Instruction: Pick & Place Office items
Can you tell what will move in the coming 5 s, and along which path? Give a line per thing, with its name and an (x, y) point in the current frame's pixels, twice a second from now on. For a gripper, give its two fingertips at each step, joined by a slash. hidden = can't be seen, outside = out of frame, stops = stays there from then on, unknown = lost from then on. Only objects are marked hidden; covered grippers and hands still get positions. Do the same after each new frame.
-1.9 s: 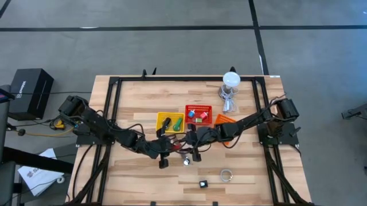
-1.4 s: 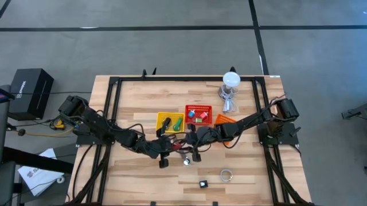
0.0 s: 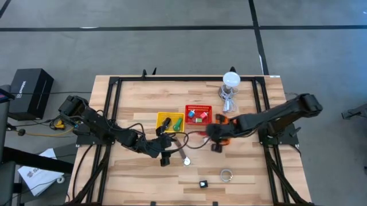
red pouch: (204, 133) hidden hidden hidden hidden (225, 129) stops
robot's left gripper: (177, 141)/(179, 150) (177, 141)/(179, 150) (177, 141)/(179, 150) (177, 142)/(178, 149) (179, 149)/(178, 155) (182, 144)/(182, 148) (184, 137)/(184, 137) (182, 142)/(182, 144) (187, 146)/(184, 151) stops
robot's right gripper: (208, 136)/(208, 133) (224, 133)/(225, 131) (230, 132)/(232, 127) (225, 125)/(227, 118) (212, 135)/(212, 130) (211, 132)/(211, 127) stops

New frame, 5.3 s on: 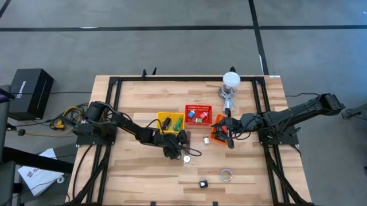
watch with brown strap: (188, 148) (188, 148) (188, 148) (187, 145) (182, 136) (171, 128) (167, 124) (166, 122) (166, 121) (167, 122) (169, 123)
robot's left gripper: (189, 144)/(185, 148) (192, 145)/(187, 149) (191, 145)/(189, 148) (190, 147)/(190, 147) (181, 128)/(181, 128) (166, 121)/(166, 122) (166, 120)/(167, 121) (167, 113)/(167, 113) (167, 112)/(167, 112) (166, 111)/(168, 114) (169, 114)/(170, 118)

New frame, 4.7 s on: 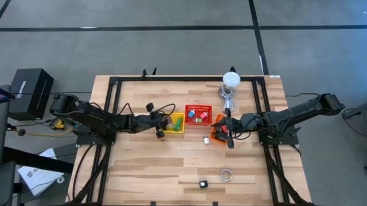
robot's right gripper: (211, 133)/(211, 127) (211, 133)/(211, 127) (211, 133)/(211, 126) (211, 133)/(211, 126) (210, 129)/(211, 123) (203, 134)/(203, 127) (200, 143)/(200, 134) (206, 143)/(205, 135) stops

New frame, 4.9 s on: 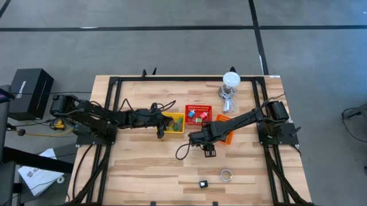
robot's right gripper: (206, 145)/(205, 137) (207, 144)/(207, 138) (205, 144)/(204, 139) (209, 144)/(207, 138) (204, 138)/(202, 133) (202, 120)/(201, 114) (197, 112)/(198, 106) (195, 112)/(198, 108) (195, 115)/(199, 111) (197, 116)/(202, 110) (198, 120)/(203, 114)

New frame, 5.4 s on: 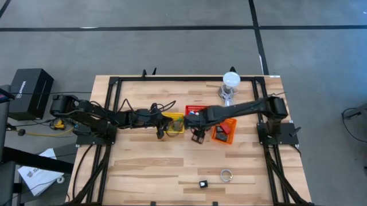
silver metal watch: (227, 175) (227, 175) (227, 175) hidden hidden hidden hidden hidden hidden (220, 142) (214, 136)
robot's left gripper: (173, 119)/(173, 120) (172, 120)/(172, 120) (172, 120)/(172, 120) (173, 119)/(173, 119) (173, 118)/(173, 119) (175, 116)/(175, 116) (176, 114)/(176, 114) (175, 111)/(175, 112) (175, 111)/(175, 111) (177, 117)/(177, 118) (179, 129)/(179, 132)
robot's right gripper: (198, 131)/(202, 123) (203, 153)/(205, 144) (209, 167)/(209, 157) (213, 176)/(215, 166) (218, 181)/(223, 173) (220, 184)/(225, 176) (219, 185)/(222, 177) (221, 181)/(223, 177) (220, 176)/(220, 175) (219, 149)/(219, 148) (213, 138)/(213, 137)

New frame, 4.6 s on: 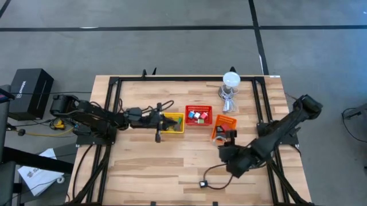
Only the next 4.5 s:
silver metal watch: (220, 142) (213, 135) (205, 130) (192, 132) (191, 131) (191, 130) (191, 130) (191, 130) (189, 126) (183, 120)
robot's left gripper: (177, 121)/(177, 122) (179, 129)/(179, 134) (188, 126)/(188, 132) (192, 123)/(193, 129) (192, 123)/(193, 129) (192, 125)/(193, 127) (192, 125)/(193, 127) (192, 126)/(193, 127) (192, 123)/(192, 124) (186, 113)/(187, 114)
robot's right gripper: (218, 147)/(218, 146) (211, 138)/(211, 137) (203, 132)/(203, 132) (192, 134)/(192, 134) (189, 133)/(188, 133) (191, 134)/(191, 133) (191, 135)/(191, 134) (191, 133)/(191, 131) (194, 134)/(193, 131) (194, 134)/(194, 131)

